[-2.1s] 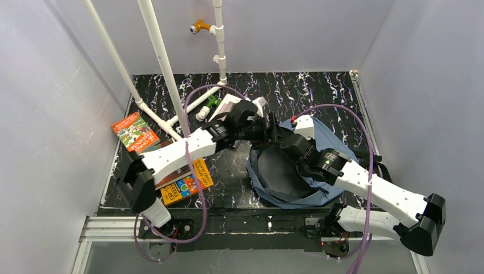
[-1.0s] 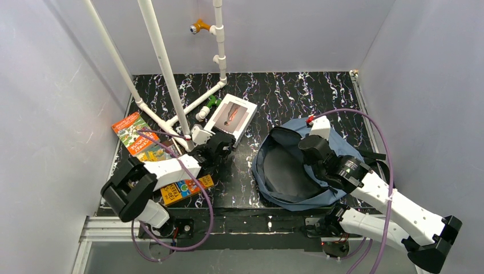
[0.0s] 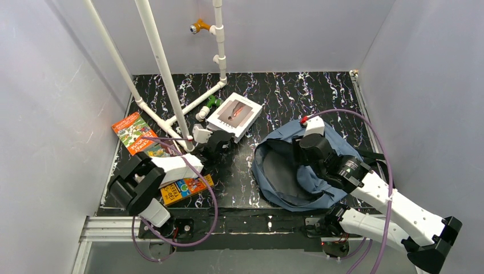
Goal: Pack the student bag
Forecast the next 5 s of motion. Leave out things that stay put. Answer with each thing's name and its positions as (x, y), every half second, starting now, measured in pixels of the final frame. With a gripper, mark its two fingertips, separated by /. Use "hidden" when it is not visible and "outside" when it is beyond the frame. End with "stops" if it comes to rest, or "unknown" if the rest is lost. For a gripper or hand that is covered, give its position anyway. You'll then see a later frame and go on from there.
white book with photo cover: (235, 116) (237, 117) (239, 118) (239, 119) (240, 119) (243, 112) (240, 126) (231, 125) (216, 128) (203, 132) (213, 149)
left gripper: (230, 135)/(232, 143) (231, 135)/(233, 143) (232, 134)/(234, 144) (235, 136)/(236, 146) (236, 137)/(235, 148) (231, 131)/(227, 147) (233, 131)/(229, 145) (223, 134)/(220, 144) (210, 139)/(207, 148) (199, 141)/(196, 149) (207, 153)/(203, 159)
right gripper: (293, 142)/(296, 162) (275, 128)/(280, 143) (262, 118)/(268, 128) (258, 117)/(264, 127) (257, 115)/(262, 124) (261, 108)/(265, 117) (256, 121)/(261, 129) (250, 121)/(256, 132) (264, 145)/(278, 152) (256, 160)/(268, 171) (247, 154)/(255, 162)

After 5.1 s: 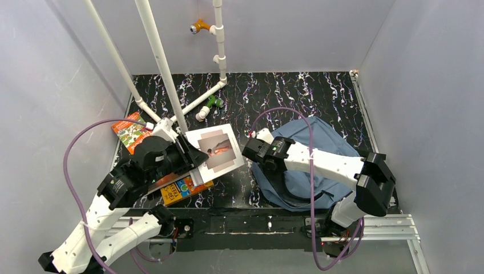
blue backpack: (304, 164) (294, 157) (278, 148) (276, 148) (288, 144) (290, 151) (291, 159) (289, 159) (279, 152) (271, 153) (265, 155)
white book with photo cover: (215, 153) (234, 159) (248, 161) (260, 152) hidden (278, 155) (281, 156) (274, 156) (248, 154) (251, 152) (258, 149)
left gripper: (209, 156)/(205, 160) (224, 160)/(221, 164) (239, 160)/(235, 164) (252, 151)/(249, 156) (266, 145)/(263, 150) (271, 152)/(268, 157) (273, 156)/(269, 161) (266, 155)/(263, 160) (246, 155)/(242, 160) (248, 152)/(245, 157) (254, 148)/(250, 154)
right gripper: (246, 153)/(253, 160) (263, 146)/(267, 150) (272, 133)/(275, 137) (269, 131)/(272, 135) (268, 130)/(271, 134) (280, 127)/(282, 131) (282, 126)/(285, 129) (280, 125)/(283, 128) (284, 118)/(288, 121) (279, 117)/(283, 121) (274, 117)/(278, 120)

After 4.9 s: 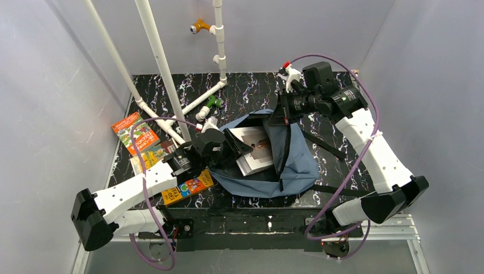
blue backpack: (265, 155) (265, 154) (270, 156) (276, 157) (284, 156) (294, 152) stops
white book with photo cover: (256, 149) (267, 148) (284, 149) (289, 151) (293, 151) (301, 147) hidden hidden hidden hidden hidden
left gripper: (252, 149)/(248, 154) (261, 146)/(258, 152) (269, 140)/(267, 148) (272, 146)/(265, 154) (262, 152)/(253, 161) (233, 155)/(224, 165) (201, 157)/(193, 172) (179, 156)/(172, 174) (161, 155)/(155, 178) (159, 160)/(151, 183) (157, 162)/(147, 187)
right gripper: (275, 117)/(278, 120) (271, 117)/(275, 120) (270, 122)/(274, 124) (279, 123)/(282, 125) (288, 123)/(292, 125) (292, 122)/(296, 124) (258, 138)/(264, 148) (222, 157)/(226, 175) (198, 181)/(195, 195) (192, 178)/(189, 193) (188, 166)/(182, 179)

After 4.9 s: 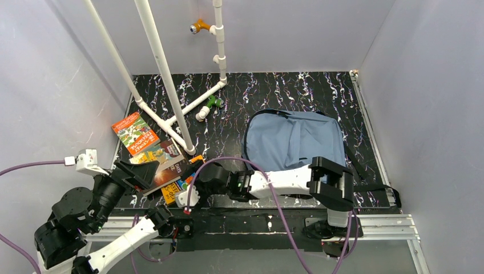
dark brown paperback book: (164, 173) (163, 173) (162, 173) (167, 177) (192, 176) (216, 161) (231, 150) (243, 142) (242, 138) (229, 140) (205, 141)
orange and blue paperback book: (185, 180) (185, 180) (185, 179) (190, 183) (193, 185) stops
left gripper: (158, 162)/(148, 187) (152, 160)/(141, 188) (152, 160)/(141, 188) (157, 156)/(145, 183) (178, 149)/(167, 173) (198, 146)/(187, 165) (223, 149)/(211, 164) (269, 171)/(252, 187) (239, 143)/(236, 152) (224, 143)/(225, 149) (199, 144)/(204, 147)
right gripper: (189, 166)/(182, 179) (184, 166)/(181, 177) (182, 168)/(179, 179) (188, 174)/(185, 182) (210, 171)/(208, 178) (233, 165)/(234, 172) (244, 154)/(245, 160) (262, 135)/(265, 140) (262, 132)/(265, 137) (271, 128)/(280, 136) (269, 131)/(283, 143)

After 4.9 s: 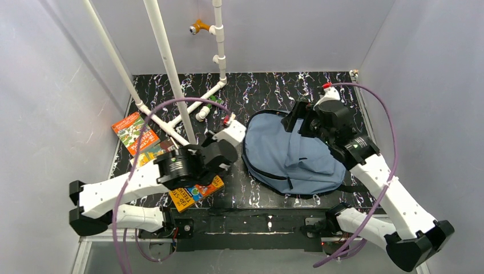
dark brown paperback book: (209, 144) (193, 134) (190, 135) (200, 143) (227, 154) (252, 154) (268, 147) (284, 149) (291, 151) (291, 151) hidden
left gripper: (206, 144)/(210, 147) (182, 145)/(188, 147) (179, 146)/(185, 148) (190, 151)/(195, 154) (220, 158)/(220, 161) (247, 154)/(245, 158) (262, 145)/(260, 149) (276, 145)/(274, 151) (280, 145)/(277, 153) (277, 140)/(271, 155) (280, 141)/(274, 154)
right gripper: (284, 123)/(300, 132) (229, 151)/(239, 170) (213, 161)/(230, 179) (240, 153)/(249, 162) (268, 142)/(272, 148) (278, 139)/(281, 144) stops

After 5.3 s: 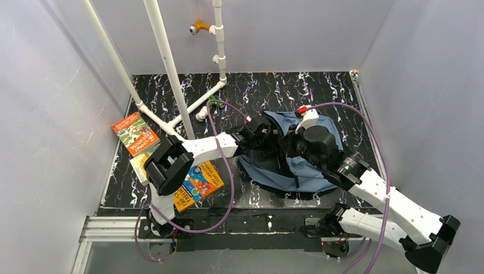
left gripper: (283, 142)/(278, 153) (275, 142)/(268, 156) (249, 156)/(236, 162) (198, 159)/(186, 177) (188, 166)/(175, 186) (186, 169)/(173, 189) (188, 168)/(176, 187) (191, 166)/(181, 184) (171, 160)/(160, 183) (164, 160)/(154, 184) (161, 160)/(151, 185)
right gripper: (280, 141)/(283, 145) (280, 141)/(283, 145) (267, 144)/(273, 159) (220, 157)/(226, 176) (206, 160)/(213, 179) (207, 158)/(213, 171) (207, 162)/(214, 175) (205, 168)/(216, 184) (202, 184)/(205, 198) (197, 187)/(197, 202) (194, 189)/(193, 204)

